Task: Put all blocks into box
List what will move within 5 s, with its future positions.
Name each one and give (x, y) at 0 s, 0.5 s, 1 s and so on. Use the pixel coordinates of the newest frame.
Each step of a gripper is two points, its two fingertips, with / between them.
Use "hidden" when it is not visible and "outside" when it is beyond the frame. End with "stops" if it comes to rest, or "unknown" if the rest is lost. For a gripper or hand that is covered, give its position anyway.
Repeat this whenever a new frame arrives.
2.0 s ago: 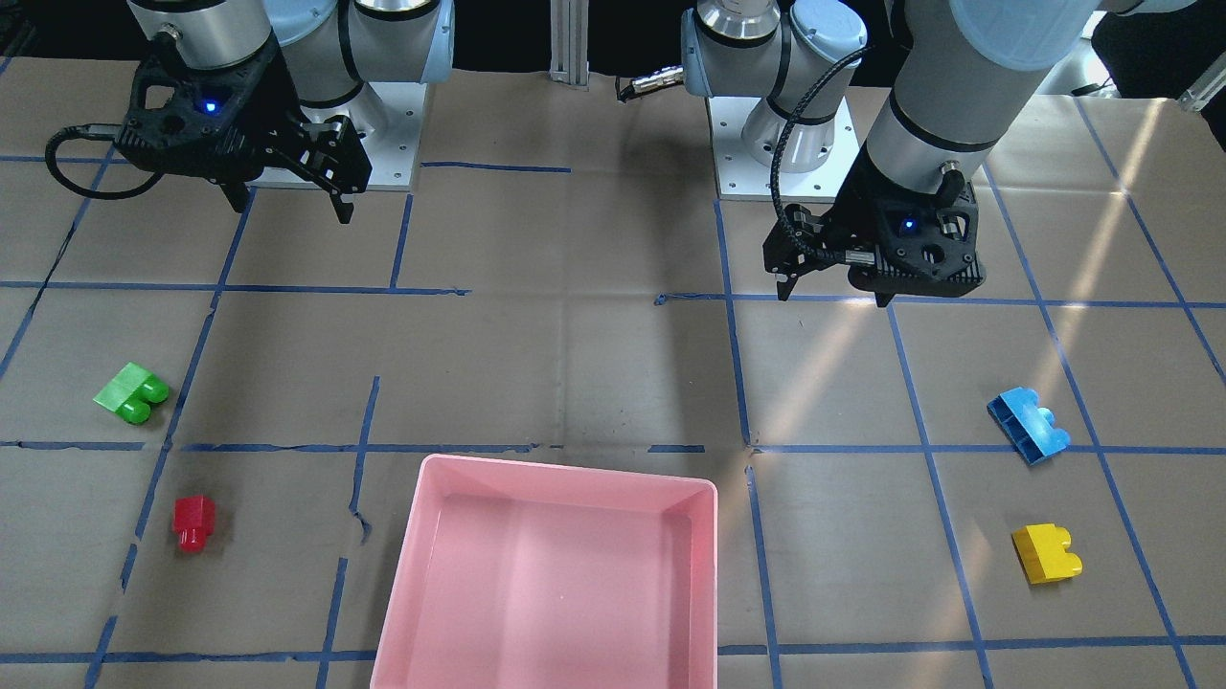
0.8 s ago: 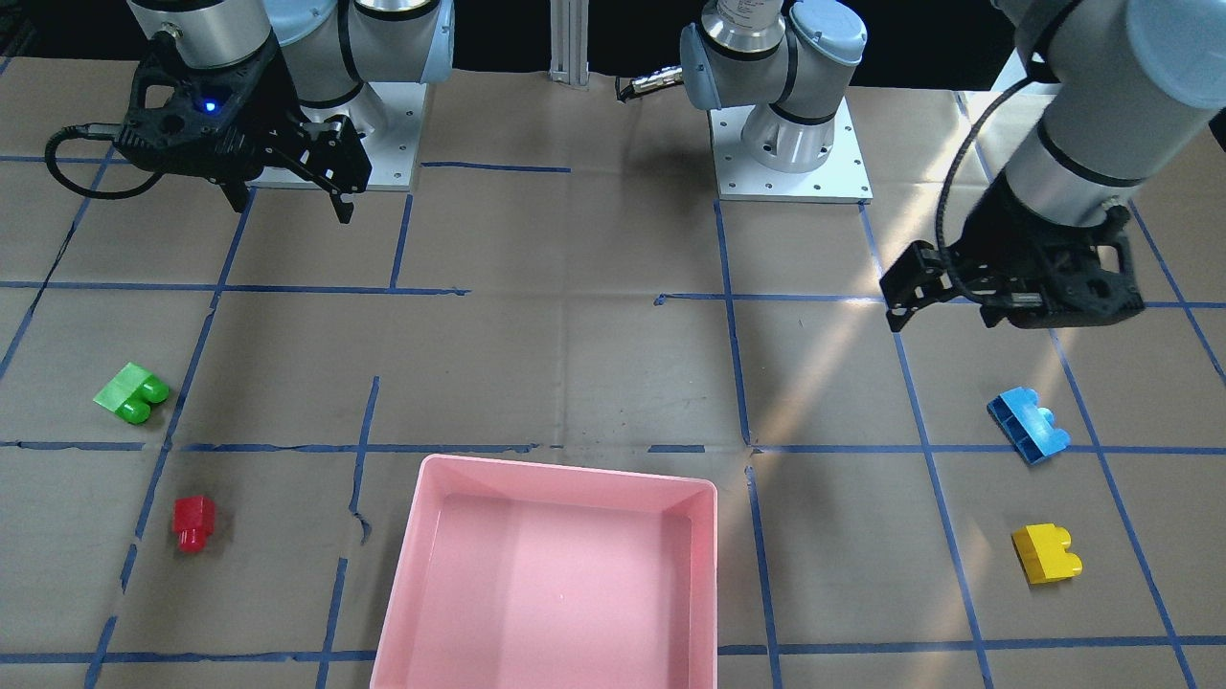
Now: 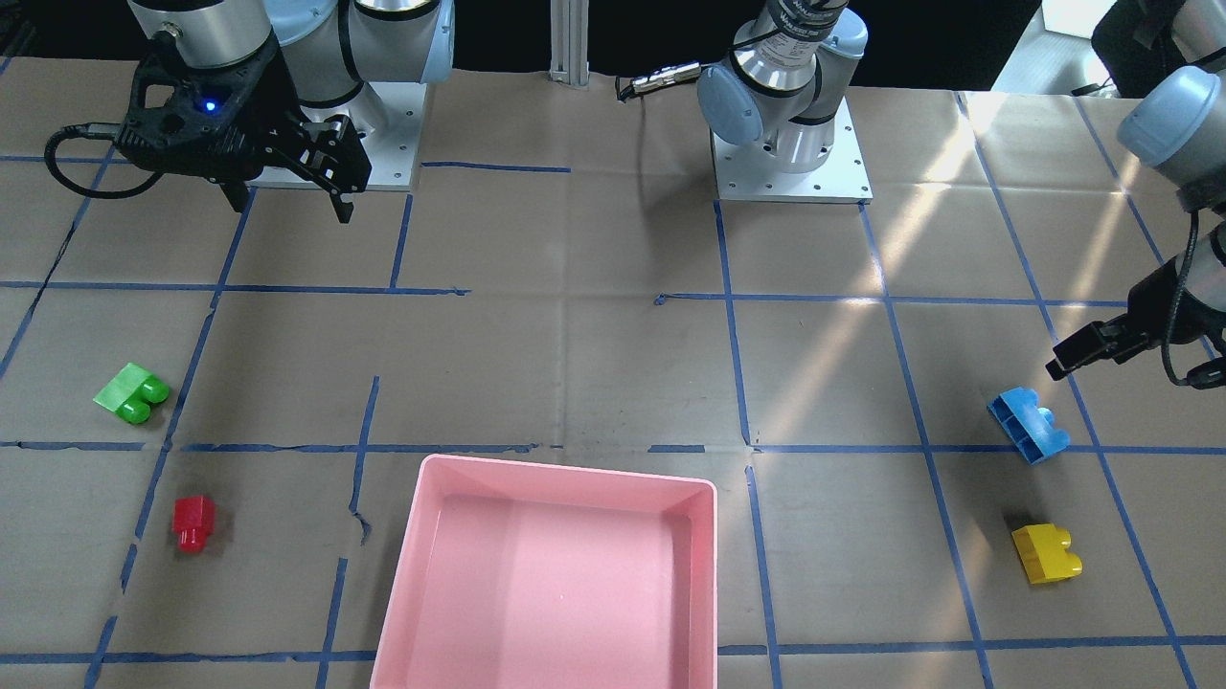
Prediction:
blue block: (1029, 425) (1029, 425) (1029, 425) (1029, 425) (1029, 425) (1022, 431) (1011, 439) (922, 470) (795, 513) (667, 555) (647, 559)
robot's left gripper: (1106, 361)/(1048, 375) (1079, 387)/(1025, 398) (1061, 409)/(1007, 418) (1055, 419)/(1002, 427) (1038, 426)/(1006, 431) (1034, 432)/(1029, 433) (1024, 443)/(1019, 443) (931, 464)/(924, 462) (772, 498)/(765, 495) (686, 539)/(678, 536) (696, 546)/(646, 527)
robot's right gripper: (346, 223)/(251, 213) (345, 223)/(251, 213) (346, 223)/(251, 213) (347, 224)/(253, 214) (346, 226)/(252, 216) (344, 229)/(250, 219) (316, 241)/(217, 240) (222, 269)/(116, 287) (137, 383)/(24, 410) (149, 483)/(49, 507) (207, 511)/(124, 527)

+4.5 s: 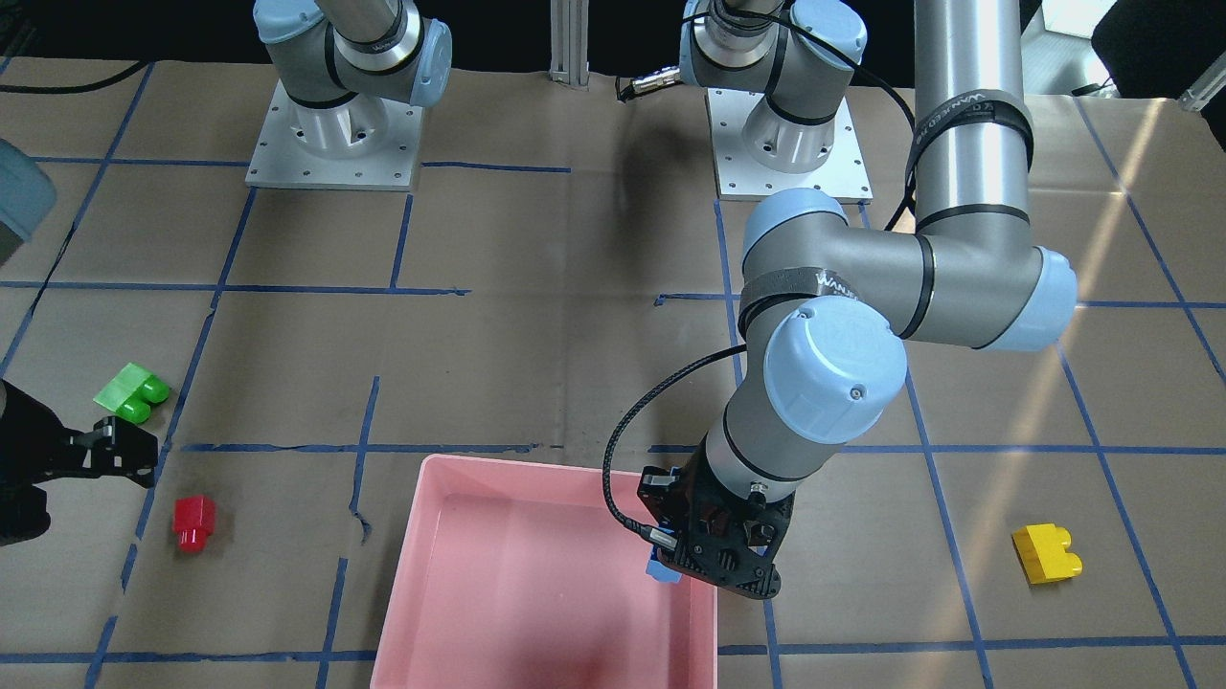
blue block: (667, 555) (647, 559) (627, 563) stops
red block: (193, 522) (193, 522) (193, 522) (185, 529) (172, 540) (284, 528) (397, 517) (485, 517) (467, 544) (462, 553) (462, 553)
yellow block: (1046, 553) (1046, 553) (1046, 553) (1046, 553) (1046, 553) (1047, 554) (1049, 555) (1050, 555) (1060, 555) (1040, 555) (823, 564)
robot's left gripper: (686, 539)/(678, 536) (696, 546)/(646, 527) (809, 545)/(722, 522) (1010, 524)/(933, 527) (1071, 512)/(1004, 516) (1069, 521)/(1004, 522) (1072, 535)/(1011, 535) (1067, 541)/(1015, 541) (1068, 542)/(1024, 541) (1051, 542)/(1002, 538) (867, 568)/(812, 546)
robot's right gripper: (149, 483)/(49, 507) (207, 511)/(124, 527) (238, 502)/(161, 515) (228, 508)/(182, 515) (195, 522)/(165, 526) (181, 503)/(146, 506) (374, 493)/(341, 490) (504, 510)/(475, 505) (507, 540)/(449, 531) (384, 504)/(293, 497) (181, 450)/(84, 462)

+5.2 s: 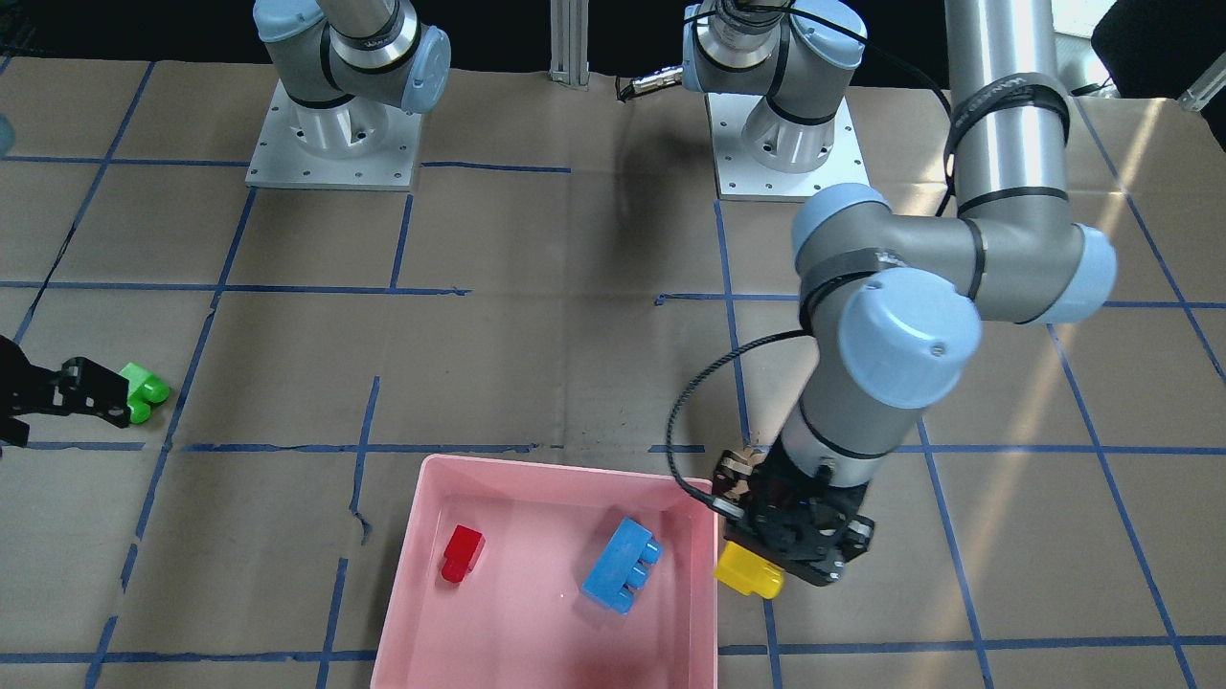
yellow block: (751, 566) (644, 547) (569, 533) (556, 531) stops
green block: (132, 394) (132, 394) (132, 394) (132, 394) (132, 394) (130, 397) (126, 400) (161, 433) (195, 466) (250, 507) (345, 563)
robot's left gripper: (794, 563)/(741, 536) (648, 545)/(605, 511) (610, 545)/(566, 507) (660, 553)/(592, 502) (761, 470)/(679, 427) (817, 360)/(726, 329) (857, 294)/(765, 280) (873, 281)/(782, 273) (872, 259)/(782, 256) (877, 264)/(786, 261) (882, 265)/(791, 262)
robot's right gripper: (131, 424)/(37, 440) (110, 361)/(28, 385) (132, 345)/(64, 394) (149, 356)/(96, 412) (155, 375)/(103, 430) (158, 376)/(107, 430) (153, 385)/(112, 424) (120, 390)/(68, 425) (159, 425)/(89, 453) (335, 520)/(261, 542) (464, 609)/(398, 618)

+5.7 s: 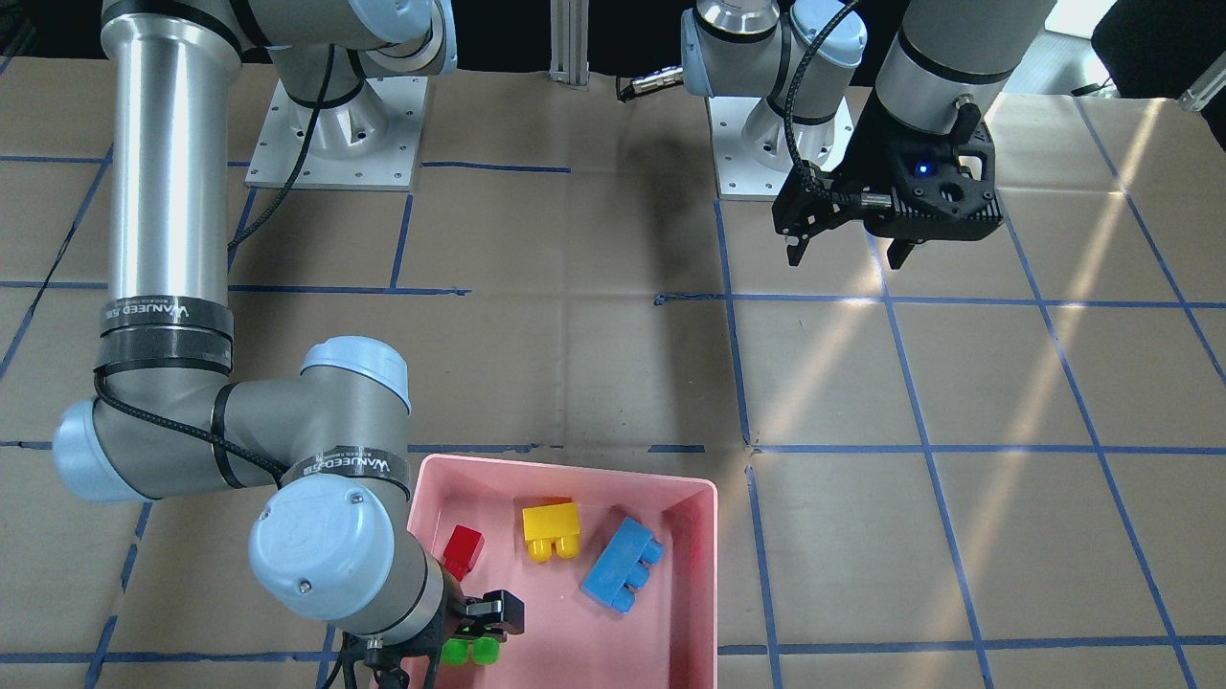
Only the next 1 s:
robot's right gripper: (497, 630)/(419, 636) (477, 555)/(386, 558) (382, 438)/(283, 434)

